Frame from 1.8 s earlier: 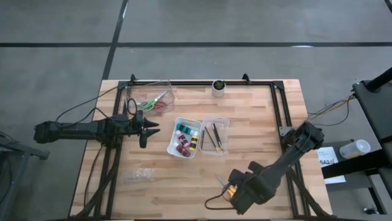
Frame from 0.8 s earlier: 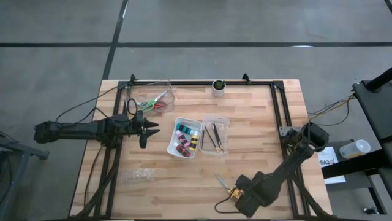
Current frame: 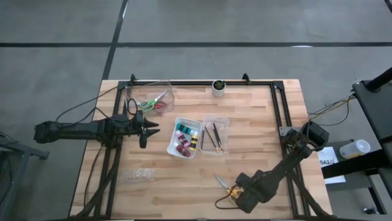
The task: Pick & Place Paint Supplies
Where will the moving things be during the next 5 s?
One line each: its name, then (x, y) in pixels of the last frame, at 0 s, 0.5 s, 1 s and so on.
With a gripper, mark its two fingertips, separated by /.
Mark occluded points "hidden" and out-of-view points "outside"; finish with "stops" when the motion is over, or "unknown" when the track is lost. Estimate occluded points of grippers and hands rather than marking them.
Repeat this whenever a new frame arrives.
yellow-handled scissors: (229, 188) (229, 189) (229, 189) (228, 188) (229, 189) (229, 190) (229, 190) (225, 183) (215, 165) (208, 147) (209, 134)
robot's right gripper: (245, 195)/(251, 187) (245, 195)/(251, 186) (243, 192)/(249, 184) (245, 192)/(251, 185) (246, 191)/(250, 186) (247, 189)/(247, 189) (247, 189)/(247, 188) (241, 183)/(242, 182) (228, 156)/(229, 155) (211, 135)/(211, 134) (211, 138)/(211, 138)

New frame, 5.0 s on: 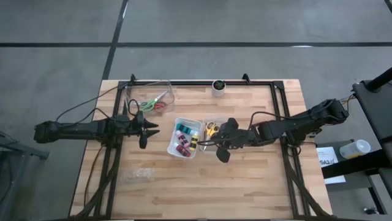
robot's right gripper: (211, 138)/(211, 138) (213, 138)/(213, 138) (217, 128)/(218, 127) (216, 128)/(220, 122) (215, 134)/(216, 126) (214, 138)/(213, 131) (213, 139)/(212, 131) (215, 139)/(211, 132) (212, 138)/(207, 132) (210, 139)/(205, 134) (209, 140)/(204, 135)

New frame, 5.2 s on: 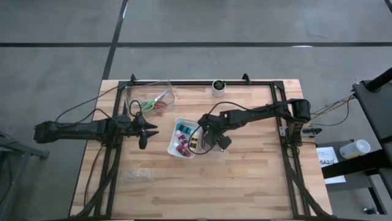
robot's right gripper: (209, 140)/(204, 134) (208, 140)/(203, 135) (209, 140)/(205, 135) (207, 138)/(206, 136) (207, 138)/(205, 136) (206, 136)/(206, 136) (206, 136)/(206, 136) (206, 135)/(206, 134) (208, 132)/(207, 131) (198, 120)/(198, 120) (177, 94)/(177, 94)

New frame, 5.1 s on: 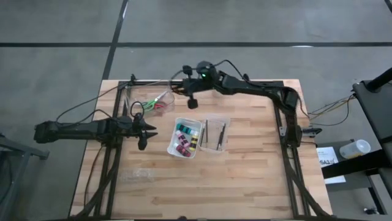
yellow-handled scissors: (181, 91) (172, 92) (166, 94) (164, 97) (162, 98) (160, 100) stops
robot's right gripper: (173, 91)/(173, 90) (160, 91)/(160, 90) (157, 92)/(156, 91) (156, 97)/(156, 96) (157, 98)/(157, 95) (158, 98)/(157, 95) (163, 103)/(162, 100) (171, 92)/(170, 88) (200, 108)/(200, 104) (226, 115)/(227, 112) (241, 117)/(242, 114)

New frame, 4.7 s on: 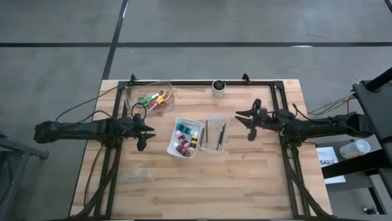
robot's right gripper: (234, 115)/(235, 112) (244, 118)/(244, 115) (249, 116)/(250, 113) stops

